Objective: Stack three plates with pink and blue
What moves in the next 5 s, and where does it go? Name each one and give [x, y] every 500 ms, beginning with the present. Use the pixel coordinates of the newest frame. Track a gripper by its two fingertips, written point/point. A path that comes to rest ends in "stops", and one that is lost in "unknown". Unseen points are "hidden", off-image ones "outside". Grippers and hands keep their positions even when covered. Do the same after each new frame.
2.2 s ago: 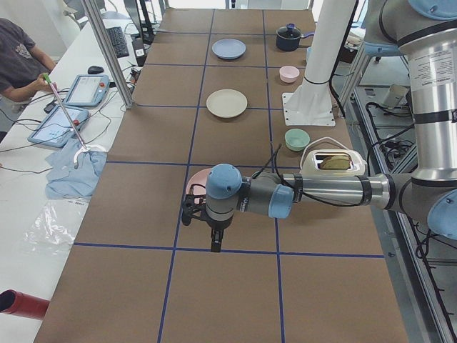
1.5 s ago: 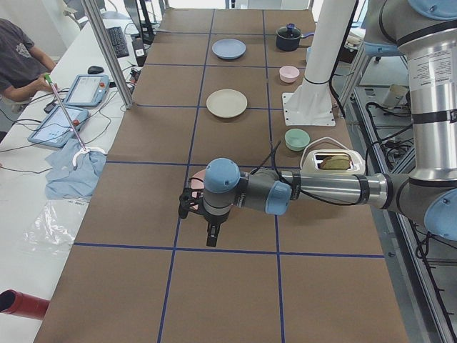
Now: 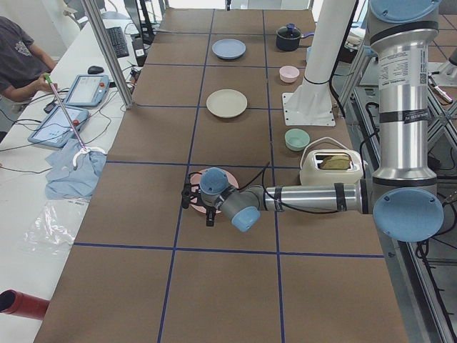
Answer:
pink plate: [213, 190] [213, 190] [213, 190] [216, 182] [220, 171] [218, 157] [216, 144] [215, 138] [215, 128] [220, 111] [224, 98]
robot's left gripper: [210, 219]/[212, 199] [213, 219]/[214, 201] [213, 216]/[215, 206] [215, 208]/[215, 206] [216, 193]/[217, 192] [217, 176]/[217, 175] [215, 167]/[215, 166] [215, 160]/[215, 159] [216, 150]/[216, 149] [221, 129]/[221, 128] [227, 113]/[227, 112]
robot's right gripper: [229, 13]/[229, 9] [229, 14]/[229, 10] [230, 15]/[229, 11] [231, 22]/[230, 17] [231, 28]/[229, 22] [228, 37]/[226, 32] [228, 41]/[227, 35] [229, 43]/[228, 38] [230, 44]/[230, 42] [231, 43]/[231, 42] [227, 36]/[227, 36]

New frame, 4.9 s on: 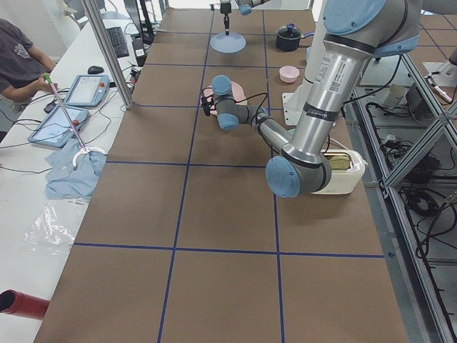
blue plate: [228, 42] [223, 42] [219, 41] [215, 46] [217, 72] [221, 85] [226, 94] [226, 98] stops
reacher stick with green handle: [69, 119] [69, 119] [69, 119] [69, 119] [69, 119] [69, 119] [69, 119] [65, 119] [61, 120] stops
robot's left gripper: [227, 115]/[226, 114] [230, 112]/[230, 112] [233, 113]/[232, 110] [227, 118]/[224, 104] [215, 132]/[213, 115] [209, 148]/[209, 130] [208, 151]/[209, 133] [208, 153]/[209, 135] [209, 154]/[210, 136] [206, 160]/[208, 142] [186, 190]/[193, 170]
robot's right gripper: [228, 37]/[228, 37] [224, 33]/[224, 33] [222, 31]/[222, 31] [217, 38]/[218, 38] [219, 61]/[219, 61] [227, 81]/[227, 81] [228, 85]/[228, 85] [228, 85]/[228, 85] [226, 84]/[227, 82] [214, 69]/[218, 66] [209, 48]/[210, 43]

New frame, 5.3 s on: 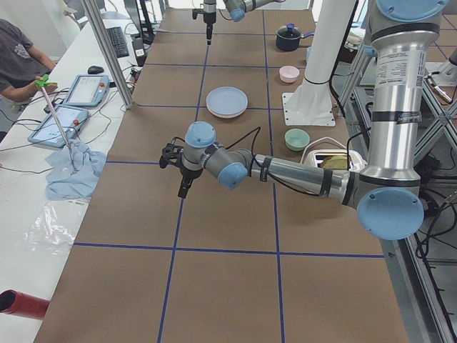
reacher stick with green handle: [59, 122] [62, 121] [66, 120] stops
robot's left gripper: [171, 214]/[182, 195] [169, 236]/[182, 215] [183, 251]/[194, 228] [198, 253]/[205, 229] [203, 258]/[208, 232] [202, 256]/[208, 231] [205, 253]/[210, 228] [211, 247]/[215, 221] stops
robot's right gripper: [213, 35]/[212, 28] [219, 23]/[217, 16] [223, 15]/[223, 8] [225, 12]/[226, 6] [227, 8]/[229, 4] stops

